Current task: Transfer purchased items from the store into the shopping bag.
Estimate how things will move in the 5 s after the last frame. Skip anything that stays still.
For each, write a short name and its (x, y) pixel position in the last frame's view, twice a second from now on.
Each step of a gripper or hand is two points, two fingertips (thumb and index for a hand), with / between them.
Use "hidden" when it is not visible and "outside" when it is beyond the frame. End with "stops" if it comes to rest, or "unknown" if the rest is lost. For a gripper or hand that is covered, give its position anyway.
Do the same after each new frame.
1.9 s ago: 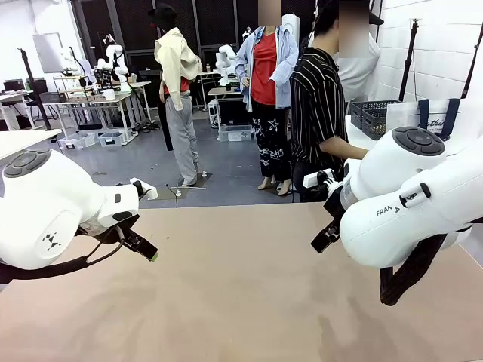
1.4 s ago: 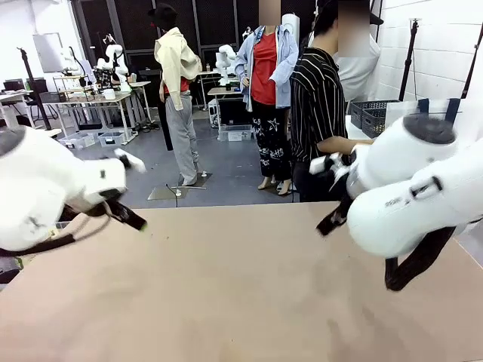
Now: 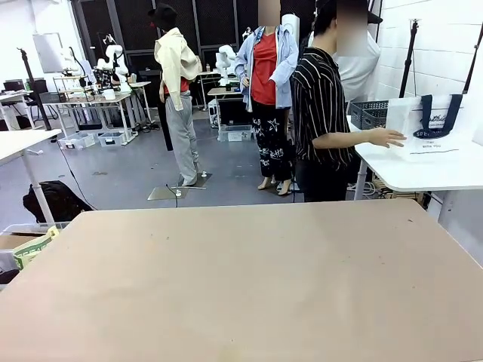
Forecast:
white shopping bag with navy handles: (429, 127) (397, 125) (366, 123) (328, 124) (264, 133) (218, 149) (211, 178) (212, 225) (215, 231) stops
hand on the left: (394, 130)/(404, 135) (362, 132)/(371, 136) (330, 134)/(339, 137) (294, 137)/(301, 139) (241, 140)/(244, 146) (230, 149)/(224, 154) (233, 164)/(224, 170) (224, 175)/(216, 183) (214, 169)/(208, 177) outside outside
hand on the right: outside outside outside (314, 188)/(319, 192) (301, 197)/(305, 201) (300, 204)/(306, 210) outside outside (301, 207)/(306, 213) outside outside

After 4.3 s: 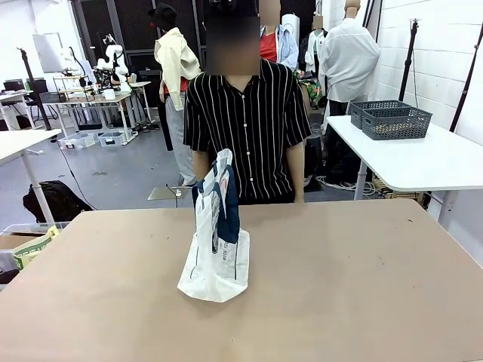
dark grey plastic basket: (396, 123) (396, 123) (396, 123) (396, 123) (396, 123) (396, 123) hidden hidden (394, 123) (383, 126) (378, 127)
hand on the left: outside outside outside (249, 209)/(243, 214) (294, 200)/(289, 206) (340, 150)/(341, 156) outside outside outside (379, 121)/(389, 130) (378, 118)/(388, 129)
hand on the right: outside outside (300, 203)/(306, 207) (302, 197)/(306, 201) (308, 183)/(310, 189) outside outside outside outside outside outside
robot's left gripper: outside outside outside outside (72, 162)/(38, 156) (118, 158)/(90, 151) (174, 152)/(150, 145) (189, 150)/(167, 144) (222, 156)/(200, 149) (229, 160)/(208, 153) (224, 166)/(203, 160)
robot's right gripper: outside outside outside outside (465, 154)/(422, 155) (426, 161)/(386, 162) (358, 171)/(320, 166) (320, 178)/(283, 170) (272, 185)/(235, 175) (248, 191)/(213, 179) (245, 199)/(211, 186)

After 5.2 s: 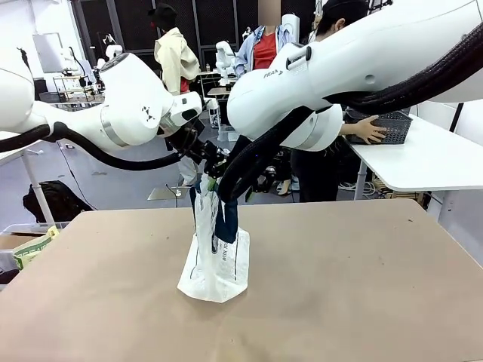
white shopping bag with navy handles: (215, 231) (215, 231) (213, 229) (203, 220) (201, 220) (206, 227) stops
dark grey plastic basket: (377, 127) (368, 124) (348, 130) (321, 148) (315, 170) (323, 194) (325, 219) (323, 228) stops
brown spiral notebook: hidden hidden hidden (308, 159) (311, 175) (316, 202) (318, 228) (315, 235) stops
white marker with black cap: hidden hidden hidden hidden hidden (322, 188) (324, 211) (321, 222) stops
yellow utility knife: hidden hidden hidden hidden hidden (331, 189) (335, 213) (331, 222) stops
yellow and black cutter: hidden hidden hidden hidden hidden (332, 189) (337, 210) (334, 222) stops
hand on the left: (378, 116)/(387, 129) (358, 113)/(374, 122) outside outside outside (282, 187)/(285, 204) (279, 199)/(282, 225) (277, 194)/(279, 230) (277, 194)/(279, 230) (277, 194)/(279, 230) (287, 190)/(288, 217)
hand on the right: outside outside outside outside outside (343, 155)/(351, 166) (348, 177)/(358, 186) (345, 189)/(355, 197) stops
robot's left gripper: (223, 168)/(202, 162) (220, 171)/(209, 168) (211, 172)/(209, 171) (183, 166)/(183, 165) (150, 178)/(150, 178) (163, 183)/(163, 183) stops
robot's right gripper: (245, 201)/(210, 189) (235, 203)/(214, 196) (228, 201)/(226, 201) (238, 199)/(238, 199) (248, 198)/(247, 198) (248, 206)/(247, 206) stops

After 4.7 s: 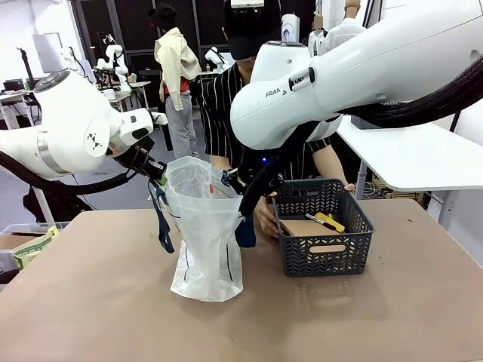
brown spiral notebook: (315, 235) (315, 235) (317, 234) (324, 212) (289, 143) (230, 115) (203, 146) hidden hidden hidden hidden
white marker with black cap: (321, 222) (321, 222) (323, 221) (329, 217) (315, 222) (310, 227) (311, 227) (311, 227) (311, 227) (311, 227) (317, 224)
hand on the left: (277, 194)/(279, 230) (294, 187)/(294, 208) (308, 187)/(306, 196) (312, 196)/(304, 205) (272, 132)/(267, 140) (222, 109)/(214, 105) (204, 129)/(193, 115) outside (328, 223)/(316, 234) (331, 235)/(324, 247) (332, 236)/(331, 250)

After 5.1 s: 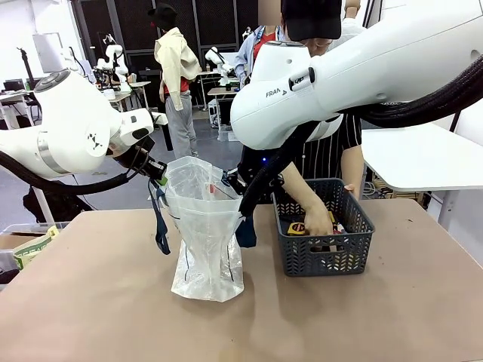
white marker with black cap: (318, 223) (318, 222) (318, 222) (318, 222) (318, 222) hidden hidden hidden (326, 225) (300, 216) (255, 203)
yellow utility knife: (327, 224) (326, 225) (326, 225) (326, 225) (326, 225) (326, 225) (326, 225) hidden (325, 224) (298, 215) (254, 201)
yellow and black cutter: (334, 222) (334, 222) (334, 222) (334, 222) (334, 222) (335, 223) (335, 224) (334, 224) (331, 225) (304, 217) (259, 202)
red and black tool: (325, 243) (320, 185) hidden (208, 120) hidden hidden hidden hidden hidden hidden hidden
hand on the left: (332, 235)/(333, 250) (334, 207)/(318, 206) outside (205, 132)/(197, 145) (222, 199)/(207, 206) (269, 213)/(255, 217) (317, 227)/(302, 227) (331, 234)/(321, 235) (334, 227)/(326, 235) (309, 215)/(300, 225) (264, 200)/(252, 209)

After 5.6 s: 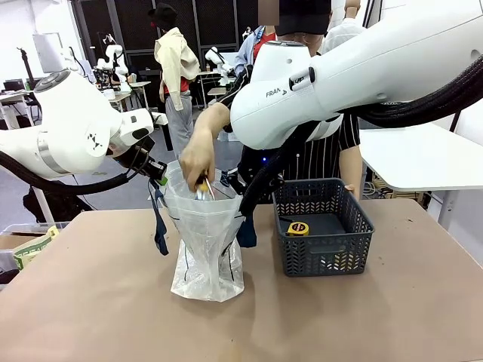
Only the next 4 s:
black stapler: hidden hidden hidden hidden hidden (312, 220) (315, 207) hidden (210, 171)
hand on the left: (211, 182)/(194, 189) (218, 186)/(201, 191) (268, 174)/(252, 186) (317, 221)/(295, 238) (316, 231)/(299, 240) (319, 218)/(302, 233) (291, 179)/(278, 193) (235, 157)/(221, 163) (222, 170)/(196, 176)

